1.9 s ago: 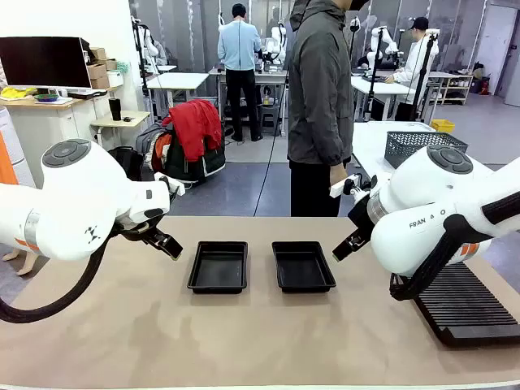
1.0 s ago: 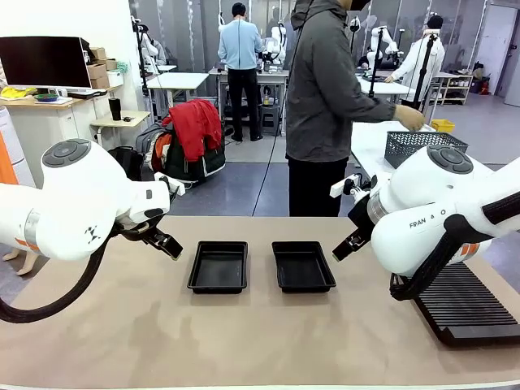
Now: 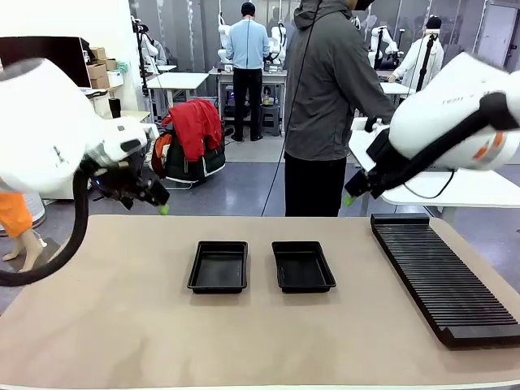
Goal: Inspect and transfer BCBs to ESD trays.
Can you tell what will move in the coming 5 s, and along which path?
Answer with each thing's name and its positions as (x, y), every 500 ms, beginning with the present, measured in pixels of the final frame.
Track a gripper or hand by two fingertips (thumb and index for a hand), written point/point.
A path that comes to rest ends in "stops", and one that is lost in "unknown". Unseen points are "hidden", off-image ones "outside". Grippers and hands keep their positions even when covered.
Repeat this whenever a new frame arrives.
green circuit board: hidden hidden hidden (416, 86) (410, 103) (406, 108) (407, 101) stops
hand on the left: outside outside outside (413, 80)/(417, 82) (396, 96)/(399, 101) (397, 102)/(400, 107) (403, 98)/(407, 103) (406, 98)/(409, 103) (406, 100)/(408, 107) stops
hand on the right: outside outside outside outside (404, 97)/(415, 96) (400, 103)/(409, 103) (399, 96)/(405, 97) (397, 95)/(403, 96) (396, 97)/(402, 99) (395, 100)/(401, 101) outside
robot's left gripper: (165, 213)/(133, 207) (149, 165)/(114, 171) (150, 134)/(115, 147) (145, 113)/(109, 128) (145, 111)/(108, 126) (145, 111)/(108, 126) (145, 111)/(108, 126) (145, 115)/(107, 130) (140, 118)/(98, 135) (142, 109)/(97, 119) (145, 105)/(101, 113)
robot's right gripper: (372, 197)/(346, 203) (395, 172)/(368, 169) (415, 158)/(387, 144) (445, 132)/(416, 115) (471, 120)/(441, 101) (478, 121)/(445, 103) stops

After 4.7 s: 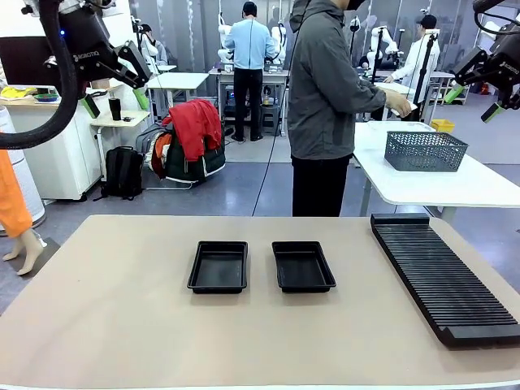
green circuit board: (405, 106) (407, 101) (408, 95) (405, 95) (401, 96) (391, 104) (372, 123) (353, 142) (389, 190) (425, 238) (439, 259)
hand on the left: (407, 103)/(407, 113) (407, 100)/(409, 106) (408, 97)/(412, 98) (407, 96)/(411, 96) (405, 97)/(409, 96) (392, 107)/(394, 108) (361, 131)/(360, 138) (330, 155)/(326, 167) (311, 170)/(307, 179) (291, 184)/(287, 191) (279, 193)/(275, 199)
hand on the right: (394, 101)/(401, 102) outside outside outside outside outside outside (362, 134)/(364, 140) (396, 179)/(401, 185) (431, 225)/(437, 230) (437, 226)/(445, 233)

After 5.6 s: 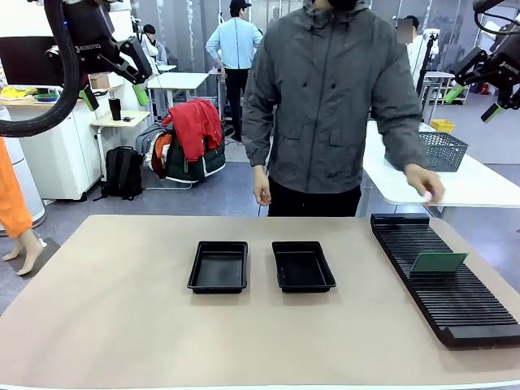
hand on the left: (269, 198)/(266, 204) (258, 204)/(255, 210) (279, 208)/(276, 214) (304, 202)/(300, 208) (350, 175)/(347, 181) (403, 143)/(399, 149) (423, 140)/(422, 147) (427, 146)/(429, 153) (430, 122)/(432, 130) (426, 101)/(428, 108) (414, 104)/(416, 111)
hand on the right: (423, 193)/(431, 202) (356, 175)/(360, 180) (349, 171)/(351, 176) outside outside outside outside outside outside outside outside
robot's right gripper: (480, 121)/(446, 104) (480, 121)/(446, 104) (478, 117)/(446, 104) (464, 136)/(443, 136) (457, 174)/(453, 187) (456, 199)/(462, 219) (455, 223)/(468, 245) (451, 240)/(465, 264) (441, 251)/(455, 275) stops

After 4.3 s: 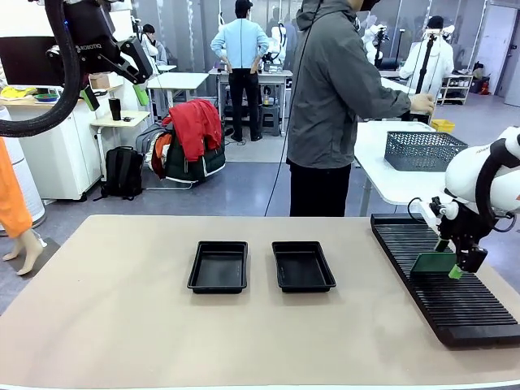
green circuit board: (438, 262) (438, 262) (438, 262) (438, 262) (438, 262) (438, 262) (438, 262) (437, 261) (442, 245) (457, 206) (474, 174)
green circuit board: (420, 112) (417, 111) (413, 110) (412, 107) (409, 101) (409, 101) (409, 99) (409, 97) (409, 102) (414, 96) (406, 92)
hand on the left: (431, 99)/(433, 107) (419, 103)/(421, 110) (406, 107)/(408, 113) (399, 106)/(401, 112) (401, 103)/(403, 107) (406, 101)/(408, 106) (410, 99)/(413, 103) (412, 98)/(415, 102) (409, 102)/(410, 111) (409, 93)/(415, 106) (409, 96)/(414, 94)
hand on the right: outside outside outside (402, 102)/(417, 102) (399, 98)/(413, 97) (398, 98)/(407, 100) (397, 96)/(405, 97) (396, 95)/(404, 96) (395, 95)/(403, 96) (393, 97)/(400, 96) (385, 100)/(390, 100)
robot's right gripper: (439, 252)/(453, 276) (440, 251)/(453, 276) (438, 252)/(450, 275) (436, 250)/(447, 271) (438, 254)/(447, 271) (438, 256)/(445, 267) (440, 259)/(442, 263) (441, 260)/(441, 261) (443, 247)/(444, 248) (461, 202)/(461, 203) (477, 171)/(478, 172)

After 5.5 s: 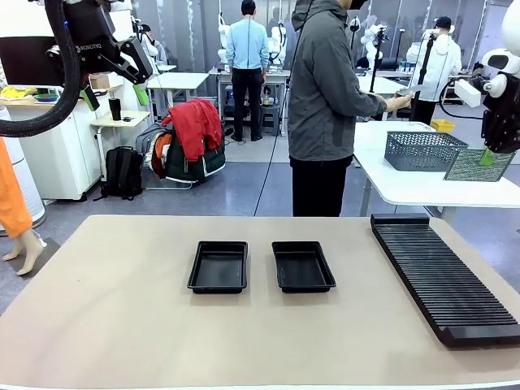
green circuit board: (479, 165) (478, 166) (473, 166) (445, 175) (400, 197) (340, 220) (285, 231) (245, 239) (234, 248) (223, 258) (214, 265)
green circuit board: (410, 89) (410, 89) (409, 95) (402, 103) (402, 108) hidden hidden hidden hidden hidden hidden
hand on the left: (409, 96)/(414, 95) (409, 96)/(413, 93) (405, 94)/(408, 104) (401, 102)/(401, 110) (399, 104)/(400, 111) (386, 110)/(386, 118) (342, 158)/(338, 166) (314, 184)/(310, 191) outside outside outside
hand on the right: (383, 100)/(388, 100) (382, 99)/(388, 99) (386, 97)/(394, 96) (391, 95)/(399, 95) (385, 98)/(393, 98) (388, 98)/(398, 98) outside outside outside outside outside
robot's right gripper: (482, 164)/(482, 164) (481, 164)/(482, 165) (478, 163)/(479, 163) (447, 173)/(447, 173) (405, 196)/(404, 196) (343, 217)/(343, 217) (288, 230)/(287, 230) (242, 236)/(242, 235) (225, 243)/(225, 243) (216, 258)/(215, 257) (218, 263)/(218, 262)

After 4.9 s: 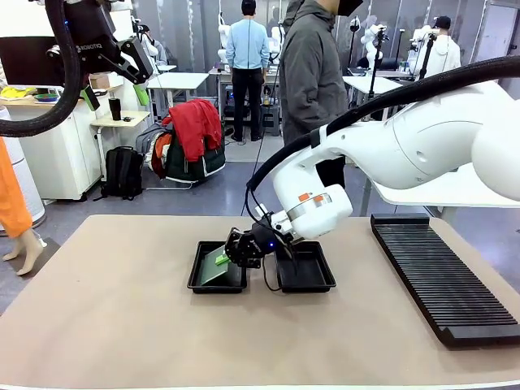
green circuit board: (214, 265) (214, 265) (214, 265) (218, 262) (220, 267) (223, 271) stops
robot's right gripper: (218, 262)/(218, 261) (218, 262)/(218, 262) (219, 263)/(217, 261) (226, 268)/(214, 254) (232, 263)/(208, 246) (243, 252)/(214, 242) (263, 235)/(231, 231) (273, 229)/(240, 225) stops

